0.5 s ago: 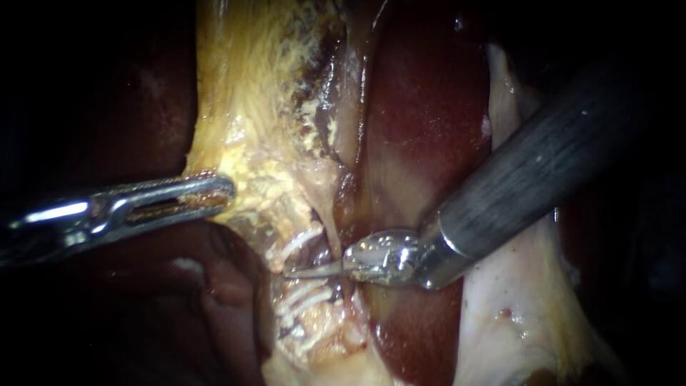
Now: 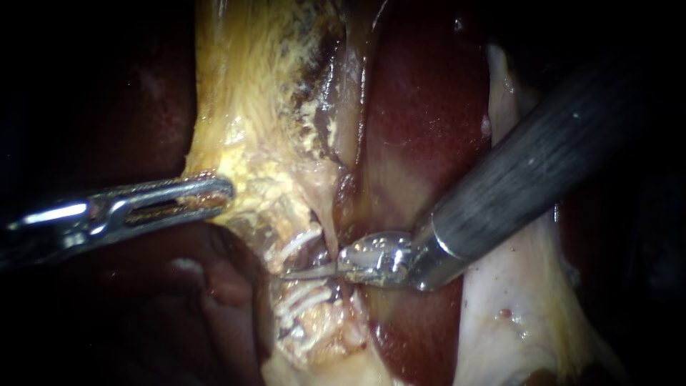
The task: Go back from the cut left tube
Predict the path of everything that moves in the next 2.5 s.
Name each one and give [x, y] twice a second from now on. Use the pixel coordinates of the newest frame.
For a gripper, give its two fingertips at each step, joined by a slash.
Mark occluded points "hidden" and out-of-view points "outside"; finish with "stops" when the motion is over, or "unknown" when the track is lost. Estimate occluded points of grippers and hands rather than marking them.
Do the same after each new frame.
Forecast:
yellowish gallbladder: [270, 124] [270, 124] [270, 124] [268, 123] [268, 120] [299, 114]
left gripper: [230, 186]/[233, 200] [230, 186]/[233, 200] [229, 186]/[232, 200] [226, 182]/[228, 197] [227, 178]/[229, 193] [275, 161]/[278, 175]
right gripper: [280, 276]/[279, 278] [295, 255]/[281, 295] [293, 259]/[290, 303] [346, 250]/[357, 302] [401, 192]/[409, 252] [403, 190]/[413, 250]

